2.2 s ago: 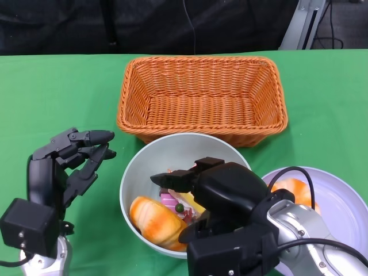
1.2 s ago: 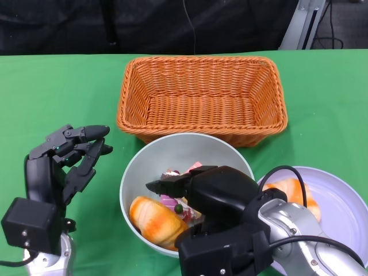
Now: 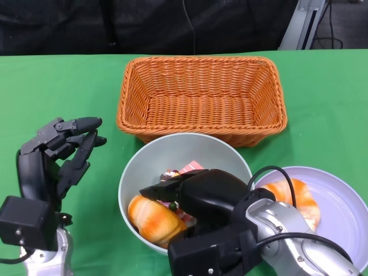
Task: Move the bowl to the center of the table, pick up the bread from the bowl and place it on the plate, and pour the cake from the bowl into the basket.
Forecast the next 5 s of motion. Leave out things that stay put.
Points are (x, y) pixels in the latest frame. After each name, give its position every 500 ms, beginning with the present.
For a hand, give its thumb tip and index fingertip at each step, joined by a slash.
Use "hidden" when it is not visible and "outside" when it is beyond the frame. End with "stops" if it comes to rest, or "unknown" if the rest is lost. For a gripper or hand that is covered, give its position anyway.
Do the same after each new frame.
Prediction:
orange striped ring bread: (160, 224) (159, 223) (159, 224) (158, 223) (158, 223) (158, 222) (159, 221) (160, 214) (161, 204) (160, 199) (159, 187)
yellow cake slice: (186, 197) (185, 197) (186, 199) (184, 201) (183, 202) (184, 200) (186, 198) (188, 192) (189, 185) (189, 183) (190, 182)
pink cake slice: (194, 179) (193, 179) (193, 180) (198, 190) (201, 194) (202, 194) (203, 193) (206, 191) (209, 186) stops
right robot hand: (170, 244)/(140, 191) (167, 244)/(138, 191) (167, 243)/(137, 194) (166, 240)/(137, 194) (166, 237)/(137, 194) (166, 235)/(142, 197) (167, 232)/(148, 199) (170, 224)/(151, 192) (174, 212)/(152, 179) (175, 207)/(153, 175) (177, 196)/(156, 163)

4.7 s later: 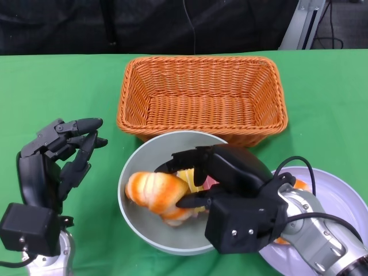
orange striped ring bread: (160, 197) (158, 181) (161, 169) (164, 159) (181, 146) (220, 136) (268, 133) (293, 143) (308, 158) (323, 174) (318, 188)
pale striped ring bread: (285, 212) (285, 212) (285, 212) (285, 212) (285, 212) (285, 212) (285, 212) (285, 212) (285, 212) (285, 212) (292, 207)
left robot hand: (97, 131)/(103, 122) (96, 133)/(102, 124) (93, 133)/(99, 124) (91, 133)/(97, 124) (89, 133)/(95, 124) (86, 133)/(91, 124) (85, 134)/(90, 125) (82, 135)/(88, 125) (80, 135)/(85, 125) stops
right robot hand: (176, 205)/(154, 172) (178, 190)/(158, 157) (184, 181)/(161, 145) (188, 172)/(167, 135) (207, 161)/(188, 121) (246, 155)/(231, 113) (293, 157)/(282, 114) (315, 169)/(304, 129) (327, 185)/(317, 146) (339, 200)/(331, 164) (337, 213)/(322, 179)

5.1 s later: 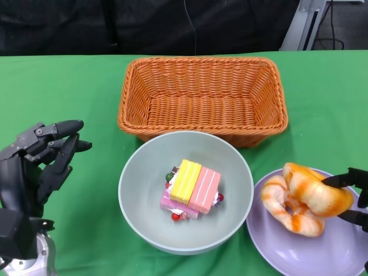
orange striped ring bread: (317, 190) (317, 191) (309, 196) (306, 198) stops
left robot hand: (78, 133)/(83, 124) (78, 133)/(83, 124) (79, 135)/(85, 125) (79, 136)/(85, 127) (79, 137)/(85, 127) (80, 137)/(85, 127) (80, 137)/(86, 128) (82, 138)/(87, 129) (83, 139)/(90, 129) (86, 141)/(92, 132) (90, 147)/(97, 135)
right robot hand: (337, 214)/(321, 182) (338, 215)/(321, 182) (335, 221)/(318, 190) (331, 225)/(315, 192) (330, 227)/(314, 190) (332, 229)/(314, 182) (339, 224)/(317, 165) (335, 176)/(319, 130) (327, 140)/(319, 118) (309, 129)/(305, 121) (288, 125)/(284, 119)

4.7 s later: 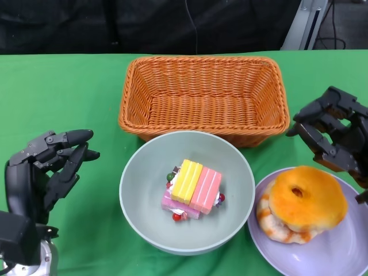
left robot hand: (87, 143)/(93, 133) (95, 154)/(102, 138) (110, 176)/(119, 149) (119, 196)/(134, 163) (120, 205)/(136, 170) (118, 221)/(138, 178) (126, 239)/(154, 201) (130, 240)/(161, 212) (135, 236)/(166, 218) (140, 235)/(171, 221) (146, 239)/(176, 227)
right robot hand: (297, 125)/(293, 118) (284, 124)/(280, 118) (286, 119)/(282, 113) (294, 120)/(290, 113) (299, 130)/(296, 123) (302, 134)/(298, 127) (303, 135)/(300, 128) (299, 138)/(296, 132) (291, 142)/(289, 136) (293, 143)/(290, 137) (296, 141)/(293, 135)

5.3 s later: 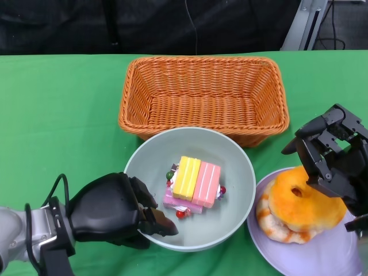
pale green bowl: (189, 189) (189, 190) (192, 189) (190, 177) (188, 169) (183, 150) (176, 131) (169, 118) (174, 114) (191, 104) (188, 91)
yellow cake slice: (185, 178) (185, 178) (187, 180) (185, 169) (184, 161) (180, 143) (173, 127) (164, 116) (170, 111) (185, 101) (181, 90)
pink cake slice: (208, 185) (208, 185) (210, 186) (210, 173) (209, 164) (207, 144) (199, 125) (191, 112) (197, 108) (212, 99) (207, 88)
purple cake slice: (183, 202) (184, 202) (186, 205) (187, 195) (187, 188) (187, 172) (183, 156) (177, 145) (181, 141) (194, 130) (190, 117)
left robot hand: (149, 244)/(178, 232) (151, 247)/(173, 239) (157, 245)/(169, 233) (159, 235)/(166, 220) (157, 229)/(163, 215) (155, 215)/(158, 198) (159, 200)/(158, 179) (159, 188)/(158, 164) (162, 186)/(163, 164) (175, 172)/(177, 148) (174, 154)/(177, 127)
right robot hand: (297, 140)/(295, 134) (299, 141)/(297, 136) (300, 141)/(298, 136) (301, 141)/(300, 136) (305, 140)/(302, 135) (307, 139)/(304, 134) (307, 140)/(304, 135) (306, 139)/(304, 134) (305, 139)/(302, 134) (302, 140)/(300, 135) (297, 144)/(294, 139)

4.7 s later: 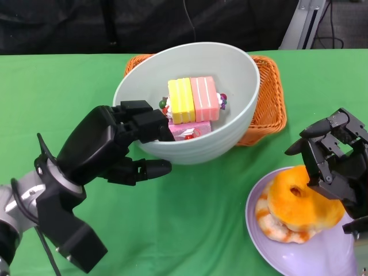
pale green bowl: (187, 103) (188, 81) (190, 60) (194, 54) (217, 51) (234, 60) (239, 59) (236, 54) (229, 47) stops
yellow cake slice: (180, 101) (181, 81) (182, 61) (187, 55) (210, 55) (228, 65) (234, 67) (232, 66) (226, 65) (212, 71) (195, 93)
pink cake slice: (206, 99) (207, 78) (208, 57) (211, 52) (234, 51) (250, 61) (255, 62) (251, 58) (243, 51) (228, 55) (204, 77)
purple cake slice: (189, 128) (191, 107) (192, 86) (196, 81) (219, 78) (236, 85) (241, 85) (240, 82) (236, 76) (225, 78) (215, 87)
left robot hand: (171, 166)/(174, 141) (176, 143)/(179, 116) (180, 120)/(183, 90) (187, 114)/(190, 83) (207, 106)/(211, 72) (221, 107)/(223, 70) (226, 102)/(227, 64) (226, 91)/(221, 54) (221, 74)/(209, 41) (218, 62)/(200, 35) (214, 54)/(193, 34)
right robot hand: (302, 140)/(300, 135) (292, 148)/(289, 142) (283, 156)/(278, 150) (274, 166)/(270, 160) (268, 170)/(262, 163) (266, 172)/(259, 165) (263, 174)/(257, 167) (262, 173)/(255, 166) (262, 174)/(254, 167) stops

